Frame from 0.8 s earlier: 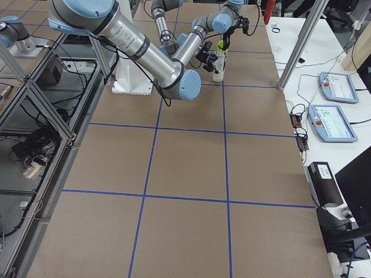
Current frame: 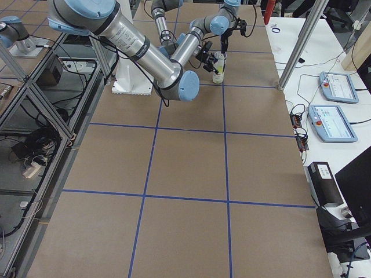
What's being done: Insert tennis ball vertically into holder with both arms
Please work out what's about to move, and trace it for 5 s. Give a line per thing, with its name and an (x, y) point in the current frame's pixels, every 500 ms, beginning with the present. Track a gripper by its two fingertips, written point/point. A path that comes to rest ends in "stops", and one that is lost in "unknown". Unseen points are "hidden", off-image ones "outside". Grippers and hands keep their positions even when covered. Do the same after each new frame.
robot's left gripper: (221, 66)/(217, 73) (221, 65)/(216, 73) (221, 65)/(216, 73) (220, 65)/(215, 73) (214, 62)/(209, 70) (204, 54)/(198, 62) (209, 39)/(205, 45) (221, 14)/(218, 21) (224, 3)/(223, 7) outside/(221, 3) outside/(215, 2)
robot's right gripper: (222, 42)/(222, 53) (221, 41)/(222, 52) (221, 40)/(222, 51) (221, 40)/(222, 51) (220, 42)/(221, 54) (222, 48)/(222, 61) (226, 60)/(227, 74) (229, 93)/(232, 108) (228, 148)/(233, 166) (225, 169)/(229, 188) (224, 170)/(225, 191)

